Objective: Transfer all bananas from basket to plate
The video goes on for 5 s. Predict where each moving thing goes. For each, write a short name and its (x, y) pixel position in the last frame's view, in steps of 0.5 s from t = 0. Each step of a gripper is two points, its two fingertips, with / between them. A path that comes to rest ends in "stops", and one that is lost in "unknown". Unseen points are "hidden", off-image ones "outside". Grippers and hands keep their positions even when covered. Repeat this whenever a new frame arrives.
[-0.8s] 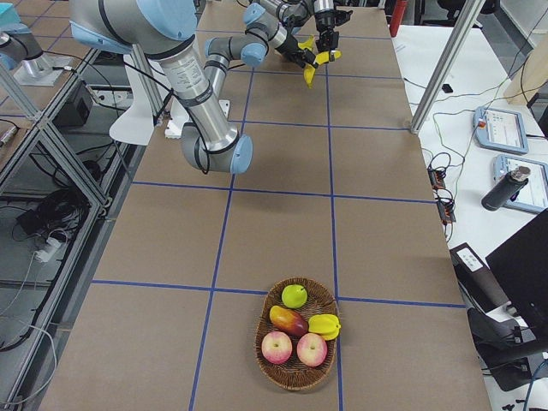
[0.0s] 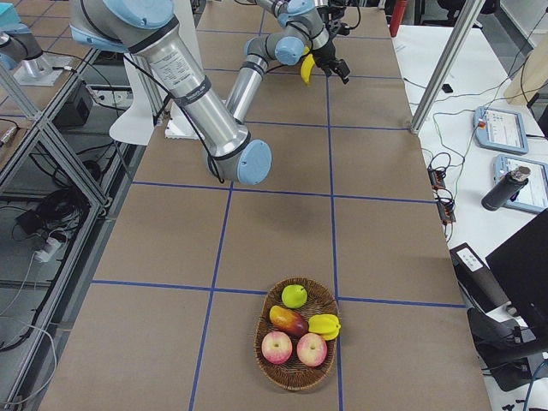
yellow banana: (313, 63) (305, 49) (298, 35) (294, 33) (292, 34) (289, 36) (289, 37) (290, 38) (292, 39) stops
robot's left gripper: (322, 61)/(326, 59) (311, 47)/(314, 45) (304, 37)/(306, 36) (298, 33)/(302, 32) (295, 36)/(301, 35) (293, 35)/(299, 34) (292, 35)/(298, 34) (294, 36)/(299, 35) (296, 38)/(302, 37) (294, 36)/(305, 34) (299, 24)/(310, 19)
robot's right gripper: (331, 77)/(347, 82) (358, 108)/(378, 117) (366, 135)/(389, 147) (373, 158)/(396, 174) (375, 181)/(398, 200) (375, 183)/(398, 203) stops

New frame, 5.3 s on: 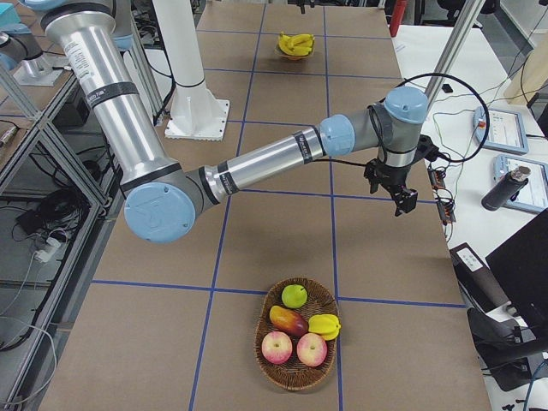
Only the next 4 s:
robot's left gripper: (304, 16)/(312, 10) (315, 6)/(316, 4) outside/(320, 4) outside outside outside outside stops
robot's right gripper: (375, 193)/(398, 214) (366, 224)/(387, 249) (346, 258)/(362, 288) (333, 272)/(343, 305) (337, 264)/(343, 295) stops

